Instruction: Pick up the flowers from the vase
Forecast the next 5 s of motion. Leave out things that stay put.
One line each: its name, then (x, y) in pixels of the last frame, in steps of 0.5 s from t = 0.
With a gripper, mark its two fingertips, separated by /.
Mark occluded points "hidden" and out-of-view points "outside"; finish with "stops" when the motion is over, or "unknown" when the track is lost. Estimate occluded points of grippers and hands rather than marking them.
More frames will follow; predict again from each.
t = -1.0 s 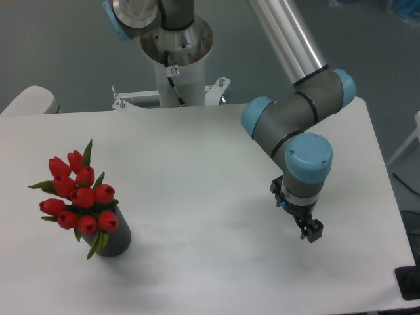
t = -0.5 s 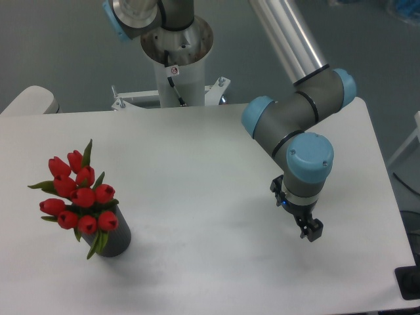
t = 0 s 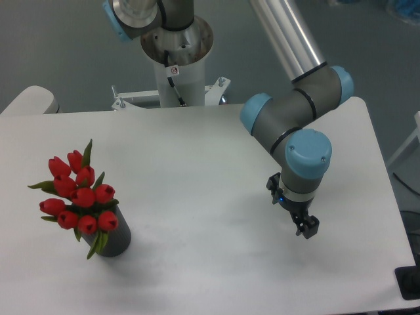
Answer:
red tulip bouquet: (81, 201) (81, 201) (81, 201) (81, 201) (80, 200) (76, 199) (69, 195) (65, 195) (65, 190) (65, 181) (66, 174)
gripper: (301, 230)/(279, 201) (273, 229)/(251, 199) (201, 216)/(179, 185) (162, 214)/(138, 180) (106, 209)/(87, 170) (91, 215)/(76, 176) (74, 218)/(62, 180) (65, 205)/(64, 200) (63, 201)/(61, 197) (59, 194)/(57, 189) (49, 188)/(46, 182)

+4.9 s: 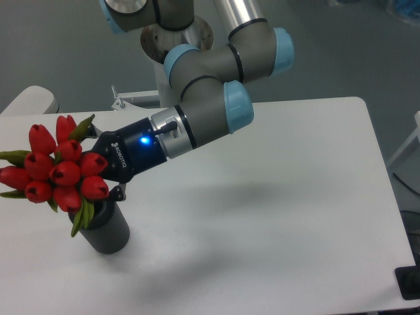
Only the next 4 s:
red tulip bouquet: (64, 175) (73, 168) (112, 163) (188, 179) (240, 199) (258, 212) (270, 207) stops
gripper: (51, 189)/(49, 184) (57, 185)/(54, 179) (88, 187)/(85, 182) (182, 199)/(177, 194) (232, 222)/(229, 220) (262, 217)/(260, 216) (279, 205)/(278, 204) (273, 212)/(272, 211) (274, 212)/(273, 210)

